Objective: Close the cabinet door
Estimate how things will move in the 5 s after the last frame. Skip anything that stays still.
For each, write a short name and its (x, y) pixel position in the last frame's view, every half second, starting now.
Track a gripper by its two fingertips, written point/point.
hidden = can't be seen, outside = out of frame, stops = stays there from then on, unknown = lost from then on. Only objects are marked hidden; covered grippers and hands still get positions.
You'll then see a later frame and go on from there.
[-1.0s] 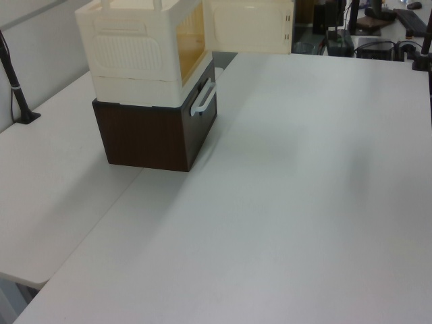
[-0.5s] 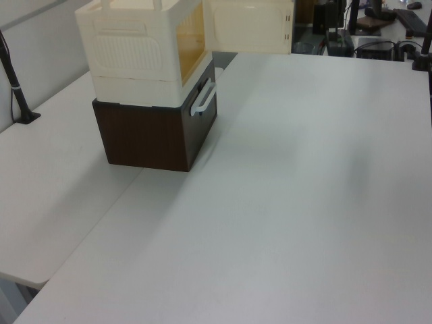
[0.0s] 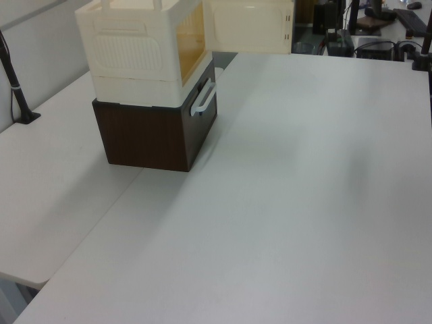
cream cabinet door with orange handle: (248, 26) (248, 26) (248, 26) (248, 26) (248, 26) (248, 26) (244, 31) (222, 39) (204, 42) (200, 41) (197, 41)
gripper: (339, 28)/(333, 40) (338, 32)/(334, 41) (334, 34)/(336, 38) (323, 17)/(326, 20) (304, 9)/(305, 10) (293, 17)/(293, 17) (277, 28)/(278, 28) (261, 41)/(261, 42) (234, 48)/(234, 48) (210, 57)/(210, 57) (194, 51)/(194, 51)

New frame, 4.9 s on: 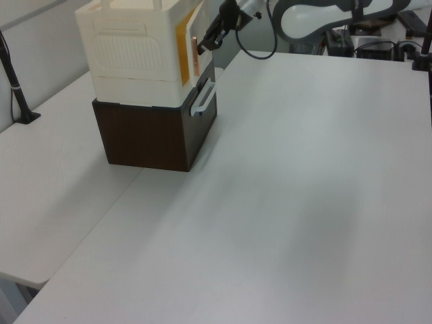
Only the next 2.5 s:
cream cabinet door with orange handle: (198, 41) (193, 39) stops
gripper: (196, 50)/(196, 51) (185, 50)/(185, 50) (181, 49)/(181, 49) (201, 47)/(201, 47) (264, 48)/(264, 48) (309, 52)/(307, 54)

